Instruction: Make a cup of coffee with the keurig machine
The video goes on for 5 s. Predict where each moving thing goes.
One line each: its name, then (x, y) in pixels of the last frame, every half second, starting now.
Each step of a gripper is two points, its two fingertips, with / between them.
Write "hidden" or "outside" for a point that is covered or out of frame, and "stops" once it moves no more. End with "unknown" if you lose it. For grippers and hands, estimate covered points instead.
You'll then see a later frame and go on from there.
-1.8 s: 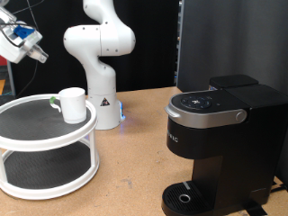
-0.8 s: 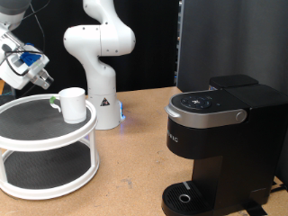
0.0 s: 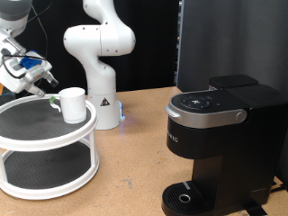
white mug: (72, 105) (72, 105) (72, 105) (71, 104) (69, 97) (66, 87) (70, 81) (89, 92) (112, 96) (121, 98) (127, 105)
robot gripper: (44, 95)/(57, 85) (49, 100)/(61, 89) (52, 101)/(60, 92) (54, 101)/(58, 93) (53, 95)/(56, 90) (50, 84)/(52, 81) (54, 78)/(56, 75) (73, 88)/(75, 85) (96, 92)/(98, 89) (105, 94)/(107, 91) (111, 100)/(113, 97)

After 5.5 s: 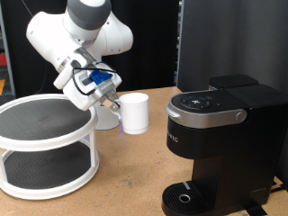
white mug: (134, 113) (138, 127) (140, 138) (139, 148) (141, 155) (150, 162) (160, 168) (171, 174) (178, 174) (182, 176) (185, 183)
robot gripper: (117, 108)/(119, 104) (122, 121)/(124, 118) (124, 133)/(126, 130) (123, 143)/(126, 139) (126, 149)/(129, 145) (135, 156)/(138, 152) (144, 162)/(147, 158) (155, 167)/(158, 163) (162, 167)/(164, 164) (166, 169)/(169, 165) (167, 174)/(171, 164)

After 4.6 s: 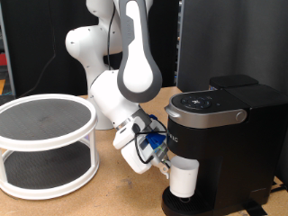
white mug: (183, 176) (186, 184) stops
robot gripper: (167, 170)/(170, 166) (166, 175)/(172, 163) (152, 164)/(159, 149) (138, 153)/(146, 135) (136, 145)/(146, 128) (134, 123)/(145, 106) (134, 115)/(145, 98) (137, 97)/(149, 82) (137, 77)/(148, 63) (148, 64)/(159, 45) (163, 45)/(174, 19)

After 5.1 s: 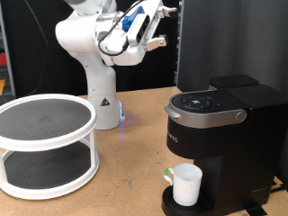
robot gripper: (166, 41)/(177, 13) (175, 78)/(181, 54) (167, 82)/(168, 67) (159, 88)/(155, 80) (151, 95)/(146, 84) (161, 88)/(151, 74) (177, 78)/(167, 65) (187, 73)/(177, 61) (199, 68)/(188, 58) (209, 64)/(198, 55) (213, 65)/(202, 55)

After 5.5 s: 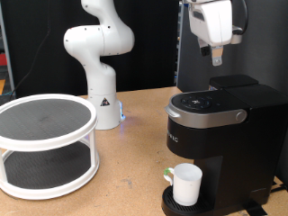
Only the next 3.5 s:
robot gripper: (217, 65)/(206, 55) (210, 74)/(202, 67) (204, 84)/(200, 80) (201, 96)/(199, 94) (198, 102)/(195, 99) (197, 103)/(195, 101) stops

